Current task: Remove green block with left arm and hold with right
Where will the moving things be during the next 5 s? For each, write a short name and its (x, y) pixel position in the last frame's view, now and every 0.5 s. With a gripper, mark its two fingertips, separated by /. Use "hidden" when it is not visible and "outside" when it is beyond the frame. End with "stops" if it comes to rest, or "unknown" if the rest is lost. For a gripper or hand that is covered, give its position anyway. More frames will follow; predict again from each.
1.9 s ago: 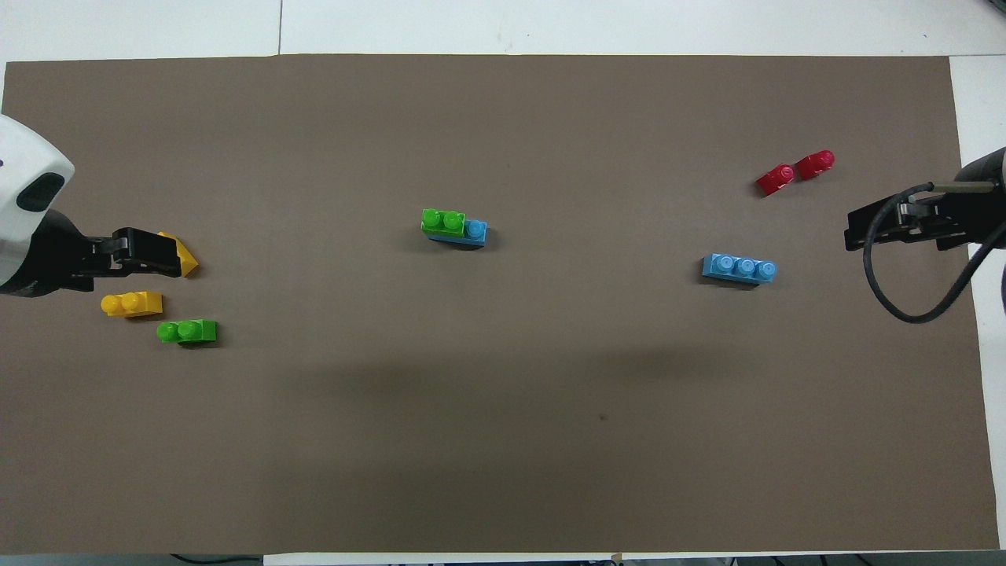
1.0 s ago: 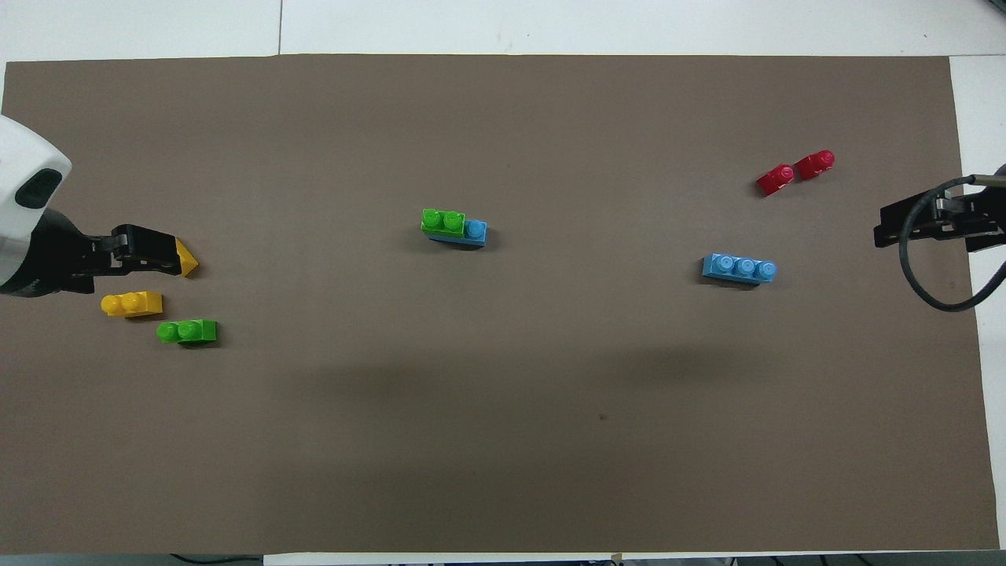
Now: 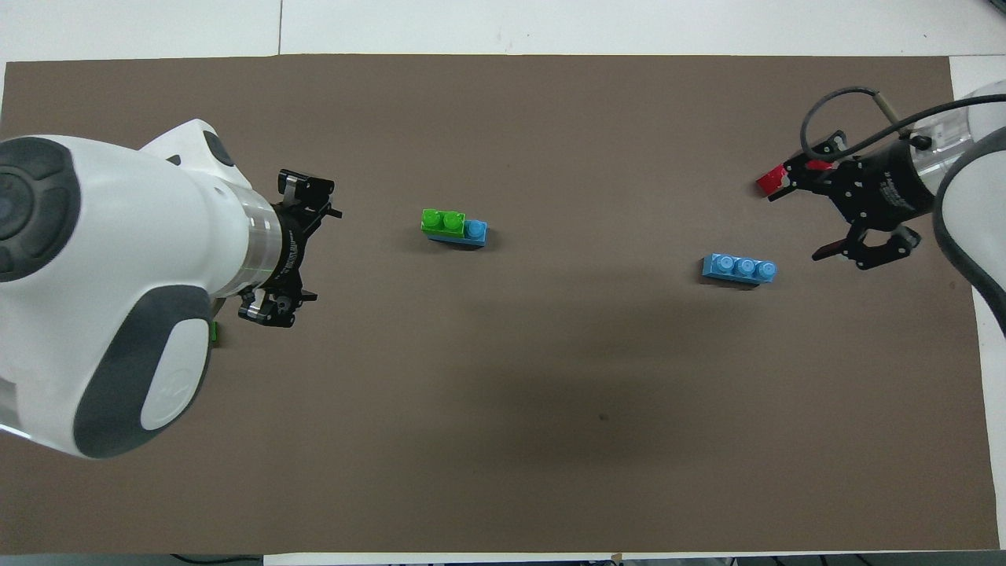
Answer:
robot's left gripper: (329, 213)/(307, 289) (397, 209)/(389, 278) (425, 213)/(420, 276) (424, 196)/(425, 255) (429, 191)/(433, 248) (431, 196)/(436, 252) (431, 200)/(436, 256) (434, 202)/(438, 258) (428, 203)/(433, 258) stops
robot's right gripper: (816, 251)/(774, 197) (672, 248)/(661, 189) (606, 251)/(603, 196) (550, 259)/(550, 207) (527, 270)/(527, 220) (507, 272)/(508, 222) (485, 273)/(487, 224) (479, 268)/(483, 219) (484, 256)/(488, 207) (476, 257)/(479, 207) (456, 263)/(458, 214)

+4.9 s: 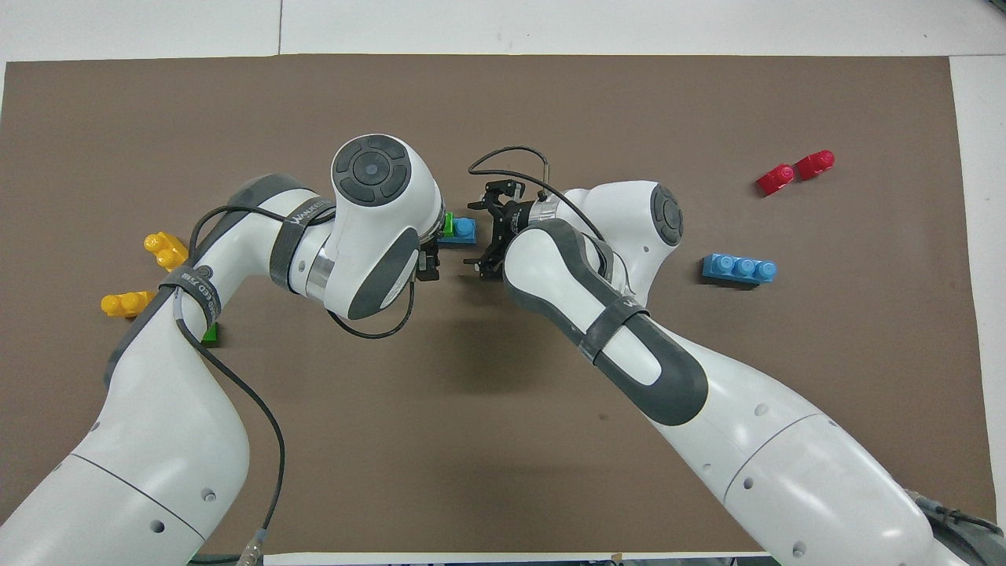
green block: (434, 222) (434, 222) (436, 222) (437, 222) (436, 221) (433, 218) (407, 202) (326, 221) (248, 241) (233, 253) (237, 257)
blue block: (448, 231) (448, 231) (451, 228) (453, 225) (453, 225) (452, 224) (452, 212) (550, 183) (655, 159) (700, 170) (697, 181)
robot's left gripper: (425, 204)/(430, 259) (417, 204)/(423, 259) (417, 204)/(423, 259) (418, 206)/(423, 257) (424, 207)/(428, 253) (423, 210)/(425, 231) (395, 193)/(398, 216) (326, 207)/(324, 232) (234, 228)/(223, 249) (221, 239)/(209, 257) (244, 242)/(232, 258)
robot's right gripper: (460, 261)/(463, 211) (455, 259)/(458, 215) (458, 237)/(459, 218) (462, 234)/(463, 215) (462, 234)/(463, 215) (460, 235)/(461, 215) (461, 223)/(462, 203) (541, 187)/(541, 166) (681, 173)/(678, 151) (710, 185)/(707, 164) (699, 193)/(696, 173)

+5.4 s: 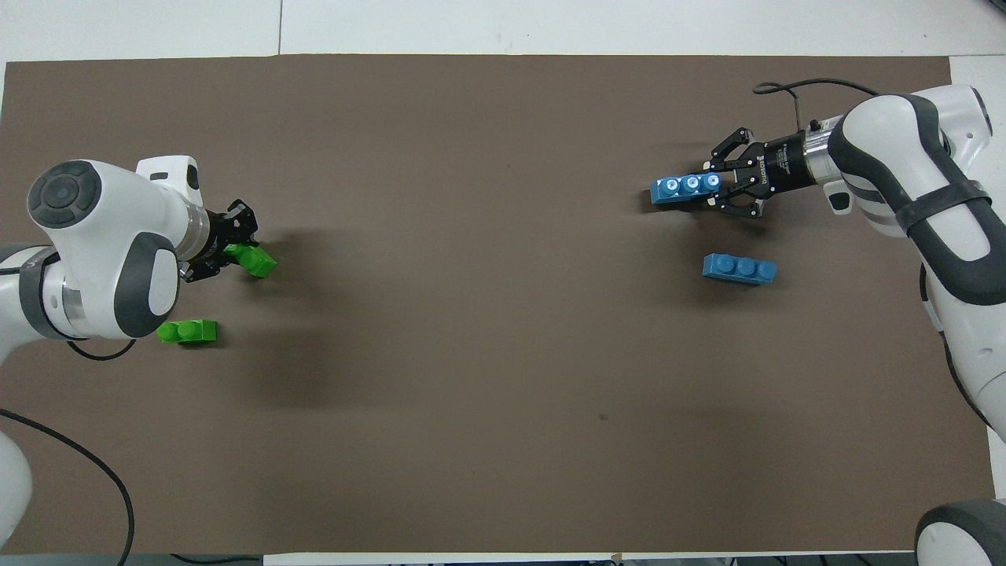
robot's left gripper: (249, 240)/(236, 256) (244, 241)/(229, 255) (244, 241)/(223, 259) (245, 224)/(201, 259) (213, 194)/(158, 228) (173, 209)/(99, 228) (144, 253)/(58, 266) (166, 266)/(80, 276) stops
robot's right gripper: (693, 198)/(690, 178) (692, 201)/(690, 182) (691, 205)/(690, 181) (694, 211)/(691, 158) (718, 196)/(715, 138) (719, 205)/(713, 147) (711, 210)/(704, 153) (704, 211)/(698, 154) (701, 222)/(694, 166) (709, 234)/(703, 175) (738, 259)/(727, 200)

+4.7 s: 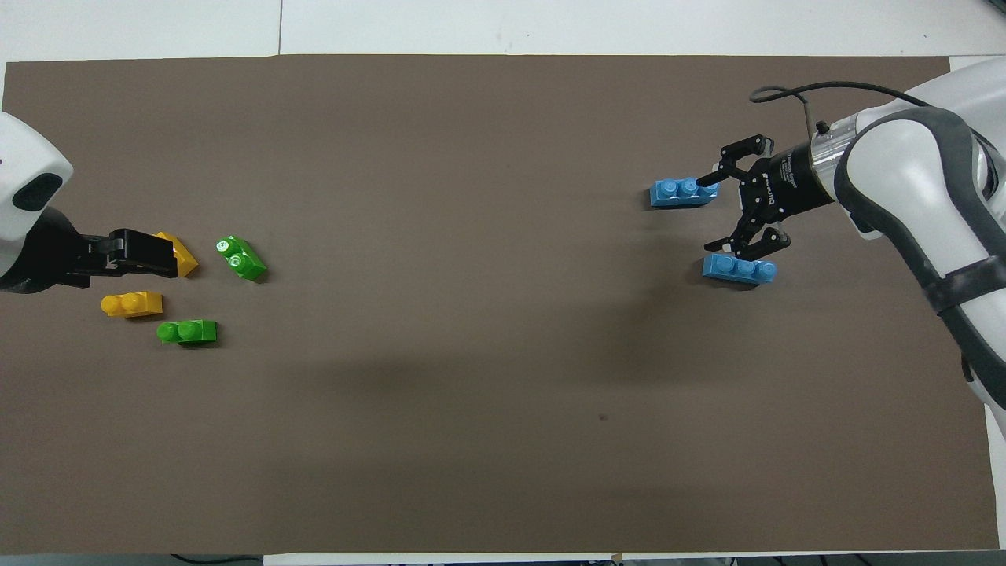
robot's right gripper: (711, 251)/(702, 192) (739, 254)/(729, 194) (785, 248)/(765, 185) (887, 260)/(835, 205) (970, 276)/(891, 262) (946, 275)/(866, 267) (910, 279)/(821, 280) (944, 282)/(850, 279) (969, 277)/(874, 264) (981, 269)/(886, 257) outside/(912, 258)

